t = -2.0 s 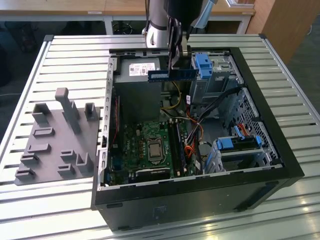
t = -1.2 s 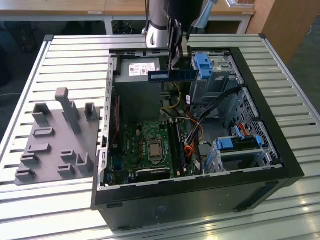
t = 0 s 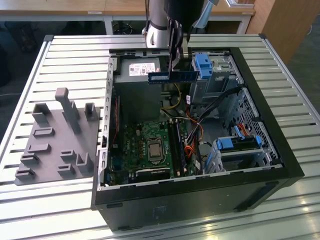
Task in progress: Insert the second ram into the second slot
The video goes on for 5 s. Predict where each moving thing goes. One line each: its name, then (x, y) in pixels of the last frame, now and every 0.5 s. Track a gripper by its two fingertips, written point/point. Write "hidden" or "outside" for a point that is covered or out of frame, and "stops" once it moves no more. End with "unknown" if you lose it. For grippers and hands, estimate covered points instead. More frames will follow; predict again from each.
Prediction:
blue RAM stick: (174, 77) (174, 77) (174, 78) (174, 79) (174, 79) (174, 79) (174, 80) (174, 81) (174, 83) (175, 85) (175, 87)
black robot gripper: (174, 77)/(174, 75) (174, 78)/(174, 75) (174, 78)/(174, 76) (174, 79)/(174, 76) (174, 79)/(174, 77) (174, 80)/(174, 77) (175, 81)/(175, 78) (175, 82)/(175, 79) (175, 84)/(175, 81) (176, 86)/(176, 83) (176, 88)/(176, 86)

